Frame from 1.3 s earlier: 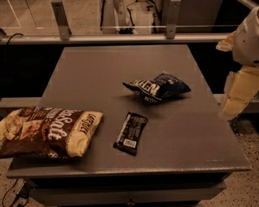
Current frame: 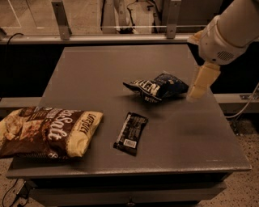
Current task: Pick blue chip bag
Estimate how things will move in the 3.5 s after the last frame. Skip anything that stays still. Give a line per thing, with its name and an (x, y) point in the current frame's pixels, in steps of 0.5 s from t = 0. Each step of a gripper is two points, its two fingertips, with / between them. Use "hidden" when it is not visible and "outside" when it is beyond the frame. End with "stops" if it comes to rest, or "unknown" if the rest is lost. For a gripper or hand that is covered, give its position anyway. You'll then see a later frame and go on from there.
blue chip bag: (158, 88) (158, 88) (158, 87) (157, 85) (157, 83) (157, 84) (158, 74) (158, 59)
robot gripper with yellow fingers: (191, 99)/(189, 40) (173, 103)/(175, 48) (165, 101)/(168, 56) (162, 98)/(164, 63) (158, 94)/(161, 70) (159, 85)/(160, 74) (161, 70)/(161, 64) (162, 53)/(163, 46)

